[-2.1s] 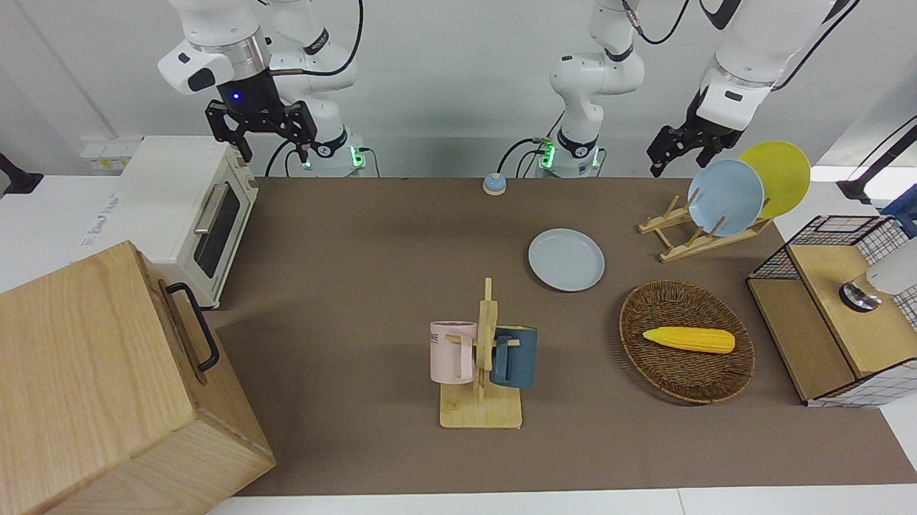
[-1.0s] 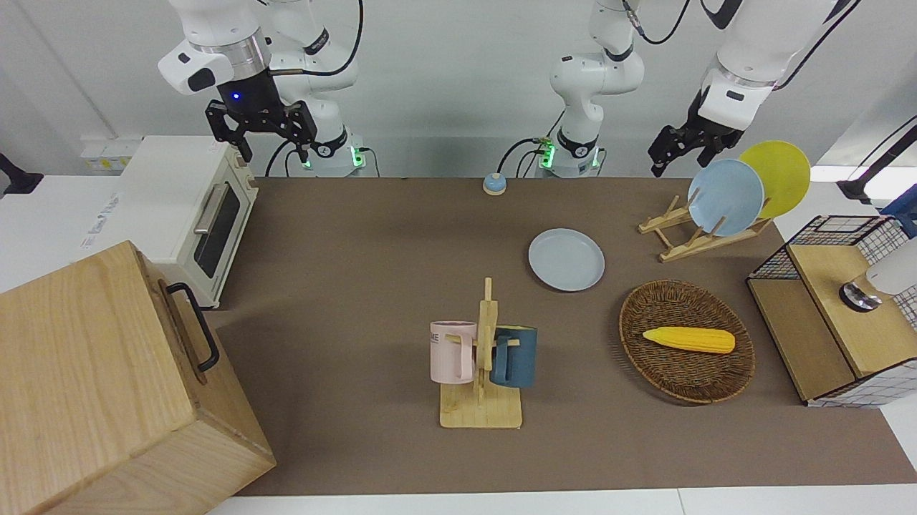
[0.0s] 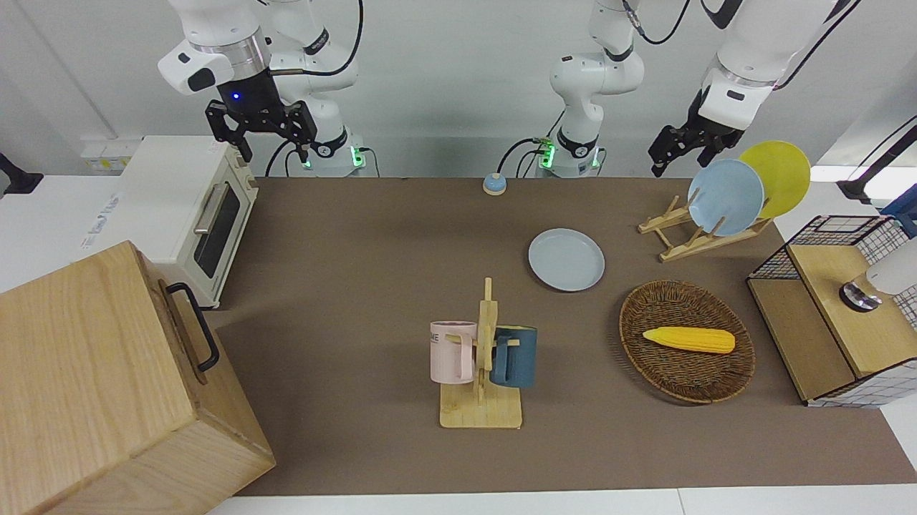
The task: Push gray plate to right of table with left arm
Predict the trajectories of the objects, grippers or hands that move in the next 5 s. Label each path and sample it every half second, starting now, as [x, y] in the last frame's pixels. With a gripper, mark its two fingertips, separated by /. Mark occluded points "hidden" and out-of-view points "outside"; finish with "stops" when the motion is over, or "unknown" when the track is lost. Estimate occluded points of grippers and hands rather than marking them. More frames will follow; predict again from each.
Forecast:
robot's left gripper: [658, 173]/[700, 164] [653, 176]/[696, 167] [641, 210]/[678, 201] [624, 220]/[658, 210] [612, 228]/[644, 219] [594, 241]/[623, 234] [581, 245]/[609, 240] [588, 248]/[597, 246] [592, 248]/[594, 248] [592, 248]/[593, 248] [583, 248]/[584, 247]

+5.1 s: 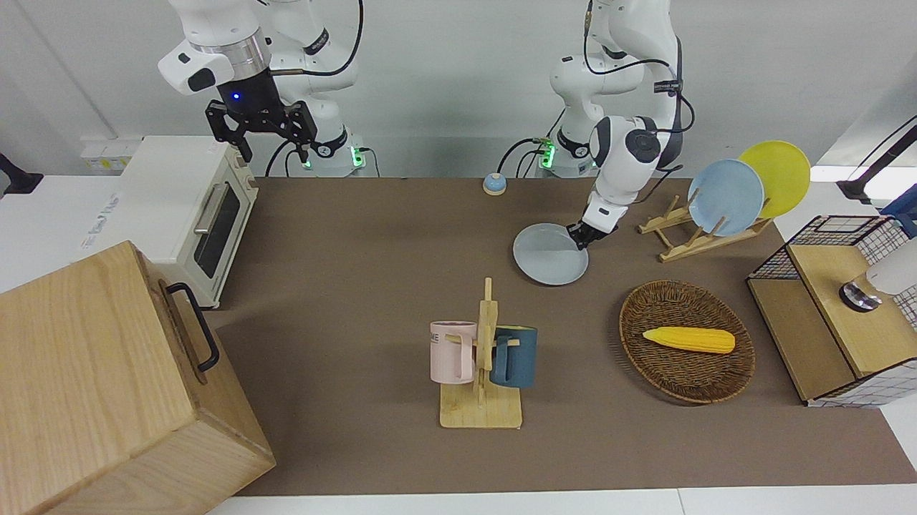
gray plate: [550, 253] [532, 250] [513, 248] [490, 248] [466, 248] [442, 248] [410, 248] [391, 249] stops
robot's left gripper: [580, 247]/[581, 247] [566, 246]/[567, 246] [544, 244]/[545, 244] [518, 247]/[519, 247] [487, 251]/[487, 251] [463, 252]/[464, 252] [437, 252]/[438, 252] [426, 251]/[427, 251] [419, 251]/[429, 252] [409, 247]/[442, 250] [413, 241]/[447, 243]

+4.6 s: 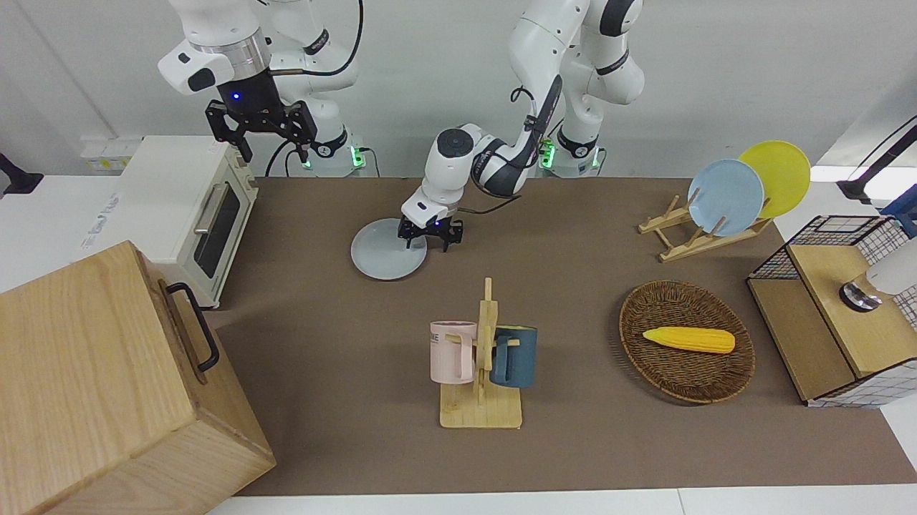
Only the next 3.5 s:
robot's left gripper: [410, 246]/[443, 249] [414, 240]/[449, 242] [442, 234]/[478, 235] [484, 220]/[522, 219] [532, 213]/[571, 209] [593, 188]/[633, 182] [632, 177]/[671, 170] [652, 174]/[692, 169]

